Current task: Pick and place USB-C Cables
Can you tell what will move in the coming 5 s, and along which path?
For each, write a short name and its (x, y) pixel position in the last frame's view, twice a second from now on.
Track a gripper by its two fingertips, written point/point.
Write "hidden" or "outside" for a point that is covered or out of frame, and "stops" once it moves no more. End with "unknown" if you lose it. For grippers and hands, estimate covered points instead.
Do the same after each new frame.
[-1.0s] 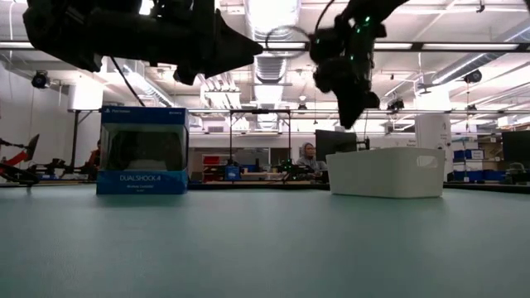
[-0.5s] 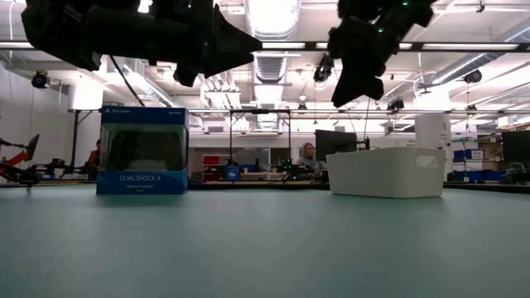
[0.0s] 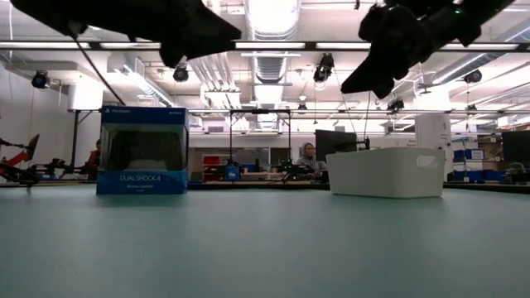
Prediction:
robot's left gripper: (237, 44)/(242, 34) (206, 51)/(207, 49) (179, 44)/(179, 44) (150, 34)/(150, 34) (126, 41)/(126, 40) (128, 56)/(128, 56) (130, 65)/(130, 65) (131, 73)/(131, 73) (132, 81)/(132, 81) (132, 87)/(132, 87) (132, 89)/(132, 89)
robot's right gripper: (342, 86)/(342, 89) (359, 78)/(358, 81) (384, 69)/(383, 72) (396, 58)/(394, 59) (405, 54)/(403, 56) (411, 75)/(409, 76) (410, 81)/(408, 84) stops

